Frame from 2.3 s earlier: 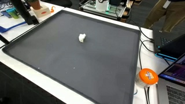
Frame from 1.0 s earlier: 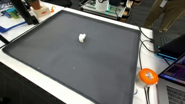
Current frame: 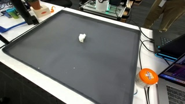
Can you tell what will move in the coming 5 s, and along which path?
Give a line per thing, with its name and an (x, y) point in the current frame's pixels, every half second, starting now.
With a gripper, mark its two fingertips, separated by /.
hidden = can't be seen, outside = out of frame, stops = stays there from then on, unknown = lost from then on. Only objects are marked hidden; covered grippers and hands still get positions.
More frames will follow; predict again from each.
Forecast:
gripper: outside/(83, 3) (58, 1)/(71, 9) (61, 11)/(75, 19) (63, 16)/(76, 24) (67, 21)/(80, 28) (71, 30)/(82, 36) (72, 35)/(83, 41) (74, 35)/(84, 42) (71, 37)/(82, 45) (67, 35)/(79, 42) (70, 29)/(82, 36)

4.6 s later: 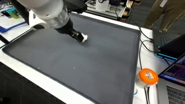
gripper: (67, 33)/(79, 41) (71, 29)/(83, 36) (75, 27)/(86, 33) (75, 29)/(86, 35) (76, 27)/(86, 33) (78, 23)/(88, 27) (79, 23)/(88, 27) (79, 23)/(88, 28) (78, 25)/(87, 29) stops

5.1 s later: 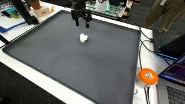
gripper: (78, 26)/(88, 28) (77, 26)/(87, 28) (77, 28)/(87, 29) (79, 28)/(90, 29) (78, 27)/(90, 28) (76, 26)/(89, 28) (74, 27)/(88, 29) (71, 26)/(84, 28) (69, 28)/(82, 29) (77, 33)/(88, 34) (77, 33)/(88, 33)

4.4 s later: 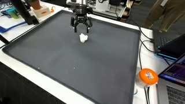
gripper: (76, 33)/(88, 33) (77, 33)/(88, 34) (76, 28)/(87, 28) (78, 26)/(90, 25) (75, 25)/(87, 25) (76, 18)/(88, 18) (77, 13)/(91, 13) (76, 16)/(87, 20) (75, 17)/(83, 24) (86, 27)/(95, 35) (81, 33)/(89, 41)

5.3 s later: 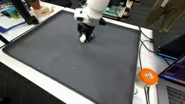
white putty lump: (83, 38) (83, 38) (84, 39) (84, 39) (81, 35) (86, 35) (86, 36) (83, 35) (79, 33) (82, 36) (82, 33)
gripper: (80, 37)/(85, 42) (82, 39)/(83, 40) (85, 40)/(86, 40) (86, 40)/(88, 41) (82, 36)/(89, 41) (88, 36)/(97, 40) (88, 38)/(97, 42) (81, 37)/(90, 43) (81, 33)/(90, 38) (85, 36)/(94, 41) (80, 37)/(89, 43)

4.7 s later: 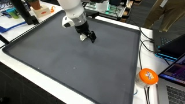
white putty lump: (83, 37) (81, 32) (79, 27) (77, 24) (77, 27) (77, 29) (78, 27) (82, 32) (79, 37) (78, 40) (78, 41)
gripper: (84, 37)/(93, 42) (77, 37)/(85, 43) (77, 30)/(86, 37) (78, 23)/(87, 31) (82, 29)/(92, 35) (78, 30)/(88, 36) (77, 27)/(88, 33) (80, 31)/(91, 37) (82, 39)/(92, 42) (73, 35)/(83, 41) (75, 24)/(87, 31)

